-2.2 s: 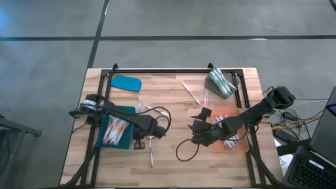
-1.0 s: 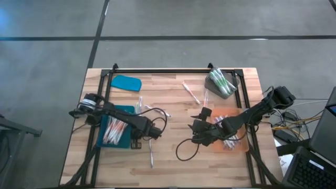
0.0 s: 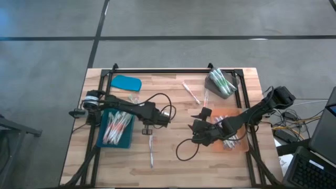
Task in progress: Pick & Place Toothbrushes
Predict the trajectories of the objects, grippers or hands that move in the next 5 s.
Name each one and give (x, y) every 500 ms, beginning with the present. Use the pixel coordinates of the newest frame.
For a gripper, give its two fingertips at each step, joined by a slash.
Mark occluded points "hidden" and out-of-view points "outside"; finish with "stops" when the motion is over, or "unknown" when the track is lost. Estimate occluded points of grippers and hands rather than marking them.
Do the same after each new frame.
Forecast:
robot's left gripper: (148, 118)/(148, 119) (161, 113)/(161, 114) (163, 105)/(163, 105) (158, 103)/(158, 104) (153, 108)/(154, 109) (151, 114)/(151, 115) (154, 122)/(154, 123) (146, 121)/(146, 122) (141, 119)/(141, 119) (147, 109)/(147, 113) (152, 130)/(149, 135)
robot's right gripper: (188, 124)/(191, 116) (188, 124)/(191, 116) (189, 124)/(191, 117) (188, 124)/(191, 117) (185, 125)/(189, 117) (180, 125)/(183, 116) (173, 120)/(175, 112) (172, 115)/(174, 106) (172, 113)/(174, 105) (176, 115)/(179, 107) (177, 116)/(179, 107)

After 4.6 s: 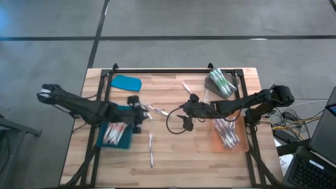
purple and white toothbrush: (151, 151) (151, 151) (151, 151) (152, 151) (153, 149) (157, 146) (164, 142) (170, 138) (177, 135) (179, 134) (180, 134)
robot's left gripper: (149, 111)/(149, 116) (152, 134)/(149, 139) (153, 144)/(149, 148) (151, 148)/(147, 151) (150, 149)/(149, 149) (157, 138)/(157, 138) (172, 135)/(171, 135) (178, 133)/(177, 133) (181, 132)/(181, 132) stops
robot's right gripper: (177, 115)/(179, 107) (177, 116)/(179, 107) (177, 117)/(180, 107) (178, 116)/(180, 108) (183, 120)/(185, 113) (190, 134)/(191, 126) (186, 145)/(186, 137) (182, 145)/(182, 138) (180, 143)/(180, 135) (179, 140)/(179, 134) (179, 137)/(179, 137)

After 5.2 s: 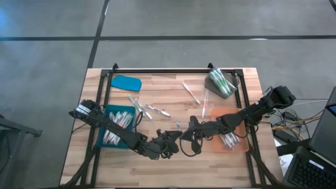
purple and white toothbrush: (180, 134) (182, 135) (182, 135) (182, 136) (182, 137) (182, 135) (183, 124) (185, 110) (194, 102) (216, 103) (224, 113)
robot's left gripper: (182, 131)/(181, 131) (184, 135)/(181, 133) (183, 136)/(181, 136) (180, 151)/(178, 156) (174, 153)/(171, 160) (164, 139)/(163, 143) (149, 122)/(149, 126) (146, 112)/(146, 116) stops
robot's right gripper: (179, 137)/(179, 136) (179, 137)/(179, 136) (179, 138)/(179, 137) (179, 137)/(179, 137) (179, 137)/(179, 136) (179, 137)/(179, 137) (177, 130)/(177, 130) (174, 114)/(174, 113) (196, 103)/(196, 103) (218, 108)/(219, 108) (226, 118)/(226, 118)

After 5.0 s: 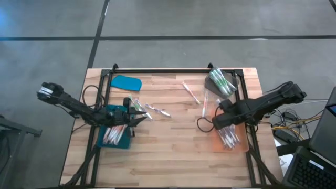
purple and white toothbrush: (224, 113) (222, 121) (224, 127) (225, 128) stops
robot's right gripper: (226, 118)/(226, 118) (225, 127)/(225, 126) (227, 132)/(227, 132) (228, 134)/(229, 133) (226, 136)/(230, 134) (221, 136)/(225, 134) (212, 127)/(216, 125) (205, 110)/(209, 108) (201, 106)/(206, 103) (202, 106)/(208, 104) (204, 108)/(208, 106)

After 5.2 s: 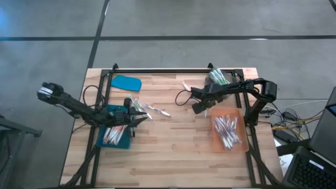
orange and white toothbrush: (205, 103) (204, 102) (204, 101) (199, 95) (193, 103) (188, 115) (182, 127) (181, 133) (182, 134) stops
robot's left gripper: (147, 113)/(147, 118) (147, 113)/(147, 118) (147, 113)/(147, 118) (147, 114)/(148, 118) (147, 114)/(148, 118) (147, 114)/(148, 118) (149, 118)/(149, 122) (164, 127)/(163, 133) (180, 132)/(179, 140) (182, 133)/(181, 141) (181, 135)/(181, 138)
robot's right gripper: (204, 108)/(207, 106) (205, 107)/(206, 107) (205, 106)/(206, 106) (203, 99)/(203, 99) (191, 98)/(191, 98) (186, 109)/(186, 109) (181, 127)/(181, 127) (181, 135)/(181, 134) stops

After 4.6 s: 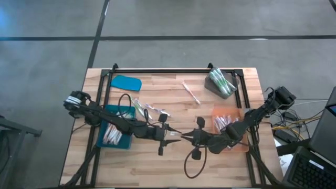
orange and white toothbrush: (182, 135) (181, 136) (179, 137) (178, 137) (170, 131) (150, 114) (129, 111) (123, 119) (118, 125) (118, 127) (118, 128)
robot's left gripper: (182, 133)/(181, 140) (181, 135)/(181, 138) (181, 136)/(181, 138) (181, 136)/(181, 138) (179, 133)/(179, 135) (159, 119)/(159, 120) (131, 114)/(132, 115) (120, 122)/(121, 123) (114, 125)/(115, 126) (114, 128)/(115, 129) (114, 128)/(117, 129)
robot's right gripper: (181, 136)/(181, 135) (181, 136)/(181, 135) (181, 136)/(181, 135) (182, 138)/(183, 132) (188, 136)/(191, 126) (190, 133)/(194, 122) stops

